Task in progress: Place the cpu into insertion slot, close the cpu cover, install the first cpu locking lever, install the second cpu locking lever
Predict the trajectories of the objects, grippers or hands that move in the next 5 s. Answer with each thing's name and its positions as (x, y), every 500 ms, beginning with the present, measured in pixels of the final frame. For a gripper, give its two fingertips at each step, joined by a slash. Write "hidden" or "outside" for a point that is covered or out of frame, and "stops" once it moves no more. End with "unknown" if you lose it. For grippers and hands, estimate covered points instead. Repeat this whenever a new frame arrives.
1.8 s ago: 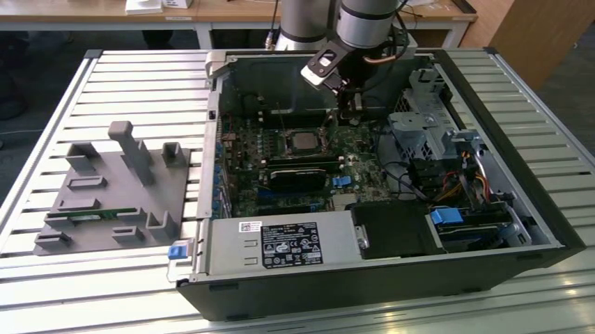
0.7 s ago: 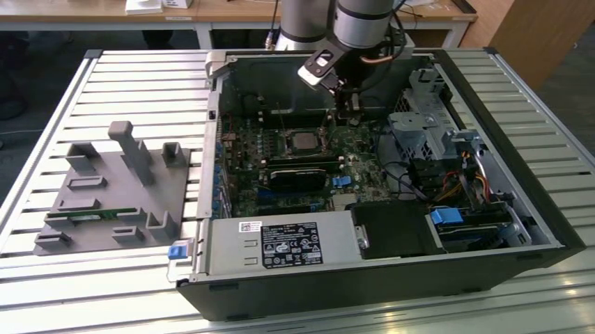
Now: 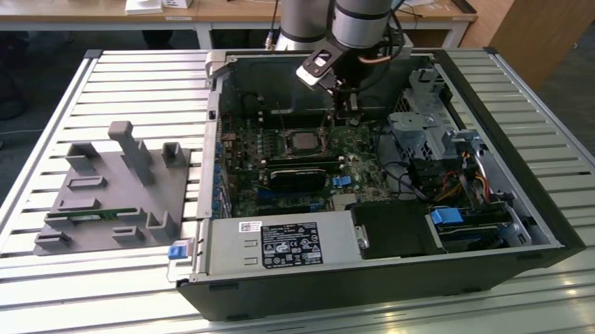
metal CPU socket cover: (326, 129) (326, 128) (325, 128) (324, 128) (324, 128) (318, 131) (313, 135) (308, 138) stops

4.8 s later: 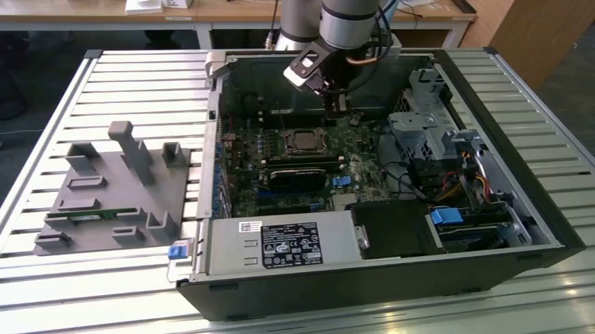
metal CPU locking lever: (322, 120) (321, 119) (319, 119) (317, 119) (315, 119) (312, 120) (309, 122) (307, 124) stops
gripper: (328, 131)/(328, 131) (326, 132)/(326, 132) (324, 133)/(324, 133) (322, 136)/(322, 135) (317, 137)/(317, 136) (314, 139)/(314, 139) (310, 142)/(310, 141) (307, 142)/(307, 142) (304, 144)/(304, 143) (301, 144)/(301, 144) (298, 145)/(298, 145)

